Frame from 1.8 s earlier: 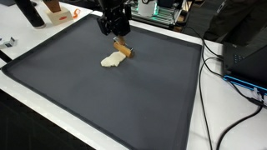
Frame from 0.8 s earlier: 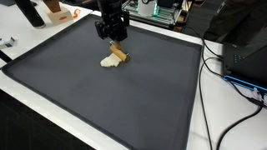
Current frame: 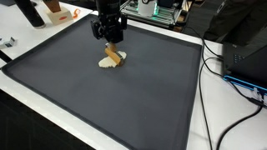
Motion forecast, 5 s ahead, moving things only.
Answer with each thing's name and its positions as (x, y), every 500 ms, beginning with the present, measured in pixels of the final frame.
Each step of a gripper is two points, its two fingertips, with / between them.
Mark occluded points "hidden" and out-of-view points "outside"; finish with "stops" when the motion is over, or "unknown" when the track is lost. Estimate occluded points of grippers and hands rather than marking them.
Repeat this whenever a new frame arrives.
wooden dough roller: (113, 52) (110, 53) (107, 54) (106, 55) (108, 54) (112, 52) (115, 51) (116, 49) (117, 48) (117, 46) (115, 38)
black robot gripper: (109, 40)/(114, 42) (107, 41)/(112, 43) (104, 42)/(109, 44) (103, 42)/(108, 45) (104, 42)/(109, 44) (107, 41)/(112, 43) (109, 40)/(115, 43) (110, 39)/(115, 42) (111, 38)/(116, 40) (111, 36)/(116, 38) (108, 24)/(113, 26)

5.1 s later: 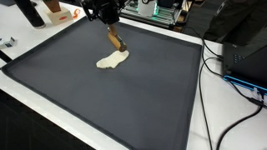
wooden dough roller: (115, 37) (114, 27) (114, 21) (115, 17) (113, 22) (106, 31) (100, 36) (97, 35) (98, 37) stops
black robot gripper: (108, 22)/(113, 24) (105, 2)/(110, 3) outside outside outside outside (96, 24)/(103, 22) (94, 26)/(101, 25) (95, 29)/(103, 29) (97, 32)/(104, 31) (97, 34)/(104, 32)

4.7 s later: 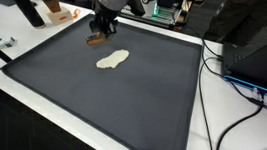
wooden dough roller: (98, 37) (98, 38) (98, 39) (98, 40) (101, 41) (103, 42) (106, 41) (110, 42) (117, 50) (123, 56) (126, 58)
black robot gripper: (97, 33)/(104, 32) (97, 34)/(104, 32) (97, 35)/(104, 33) (97, 35)/(104, 33) (97, 34)/(104, 31) (97, 32)/(104, 30) (98, 29)/(104, 27) (100, 30)/(107, 27) (107, 39)/(113, 35) (112, 46)/(118, 41) (114, 48)/(120, 44)

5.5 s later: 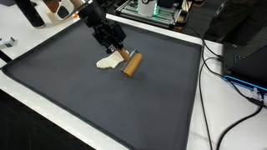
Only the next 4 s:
wooden dough roller: (129, 61) (129, 60) (130, 58) (126, 56) (121, 51) (114, 43) (109, 34) (106, 27) (105, 24)
black robot gripper: (116, 51)/(122, 47) (117, 51)/(123, 46) (117, 49)/(122, 44) (112, 45)/(118, 41) (107, 39)/(113, 34) (102, 29)/(108, 25) (99, 19)/(106, 16) (98, 11)/(105, 8) (98, 7)/(105, 5)

